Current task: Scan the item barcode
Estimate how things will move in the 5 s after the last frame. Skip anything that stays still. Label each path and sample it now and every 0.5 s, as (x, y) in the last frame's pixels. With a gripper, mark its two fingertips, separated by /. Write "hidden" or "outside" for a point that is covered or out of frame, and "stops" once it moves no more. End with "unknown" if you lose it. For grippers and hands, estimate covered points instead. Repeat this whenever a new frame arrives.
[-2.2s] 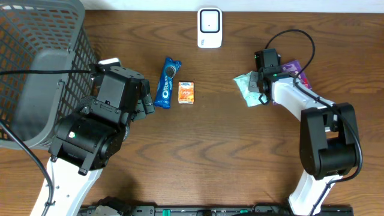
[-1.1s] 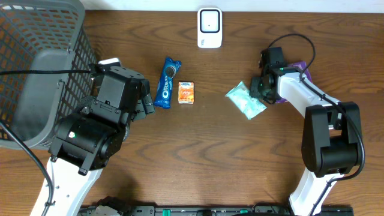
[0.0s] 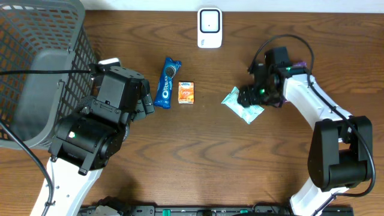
mint green packet: (242, 105) (242, 103) (245, 96) (252, 87) (253, 88) (253, 88) (252, 87) (251, 87) (251, 88) (250, 90) (251, 92)
robot's right gripper: (238, 102)/(257, 100) (242, 108)/(250, 106) (247, 94)/(247, 94) (255, 88)/(259, 90) (257, 78)/(260, 79) (263, 84)/(263, 84) (260, 85)/(260, 85) (260, 80)/(260, 80) (256, 85)/(256, 85) (257, 92)/(257, 92) (253, 85)/(258, 86)

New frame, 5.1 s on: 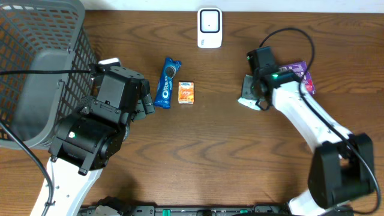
mint green packet: (251, 93) hidden hidden hidden hidden (257, 85) stops
small orange tissue pack: (186, 92) (186, 92) (186, 92) (186, 92) (186, 92) (187, 93) (199, 87) (212, 88) (220, 96) stops
robot's right gripper: (251, 92)/(255, 92) (251, 108)/(256, 109) (258, 103)/(262, 103) (221, 88)/(236, 88) (187, 81)/(205, 80) (188, 94)/(188, 94) (206, 83)/(206, 83) (208, 83)/(208, 83) (221, 93)/(228, 97) (221, 79)/(232, 81) (208, 93)/(219, 92)

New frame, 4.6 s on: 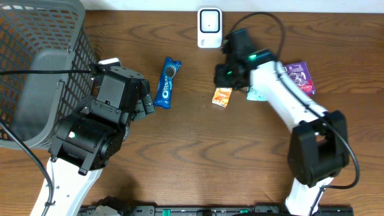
small orange tissue pack: (222, 95) (222, 95) (222, 95) (210, 84) (207, 87) (210, 95) (210, 95) (209, 92) (207, 85) (205, 80) (202, 79)
robot's right gripper: (215, 81)/(226, 81) (210, 94)/(221, 93) (217, 94)/(217, 94) (213, 72)/(213, 72) (211, 92)/(211, 93) (221, 95)/(225, 98) (208, 95)/(218, 99) (210, 94)/(210, 94) (208, 77)/(208, 77) (209, 81)/(209, 81) (206, 77)/(206, 77)

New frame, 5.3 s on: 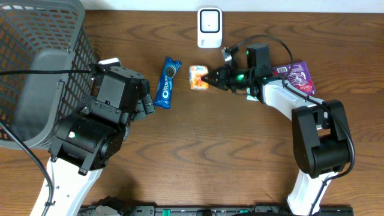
small orange tissue pack: (199, 78) (213, 82) (227, 85) (236, 87) hidden hidden (236, 87) hidden hidden (236, 87) (237, 86)
blue Oreo pack: (167, 83) (167, 83) (167, 83) (167, 83) (167, 83) (170, 84) (172, 86) (210, 76) (224, 87) (229, 102) (229, 105)
robot's right gripper: (204, 80)/(204, 80) (236, 89)/(236, 89) (238, 84)/(247, 87) (203, 67)/(220, 68) (164, 73)/(180, 75) (161, 83)/(171, 86) (169, 93)/(169, 93) (210, 76)/(210, 76) (224, 87)/(224, 87) (218, 104)/(221, 103) (213, 108)/(224, 104)

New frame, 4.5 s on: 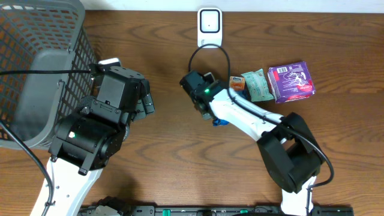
blue Oreo pack: (230, 103) (229, 105) (229, 107) (230, 107) (230, 105) (232, 103) (236, 97) (236, 95) (230, 101) hidden hidden
robot's right gripper: (218, 105)/(221, 104) (213, 107)/(225, 104) (231, 107)/(244, 109) (232, 106)/(248, 111) (226, 105)/(235, 109) (229, 102)/(229, 102) (233, 96)/(233, 96) (245, 99)/(245, 99) (209, 118)/(219, 113) (206, 106)/(223, 98) (213, 107)/(228, 99)

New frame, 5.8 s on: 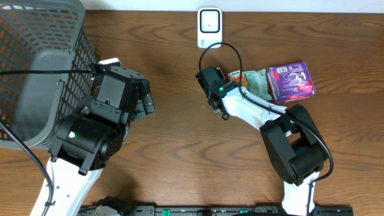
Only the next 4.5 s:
blue Oreo pack: hidden hidden (199, 93) (191, 87) (195, 91) (198, 96) (199, 97) (194, 92) (192, 91) (192, 94)
robot's right gripper: (227, 98)/(227, 98) (205, 97)/(205, 97) (195, 83)/(196, 83) (189, 83)/(189, 84) (205, 68)/(219, 74) (208, 92)/(209, 92) (211, 103)/(211, 103) (202, 88)/(203, 88) (202, 86)/(203, 86) (187, 104)/(187, 104)

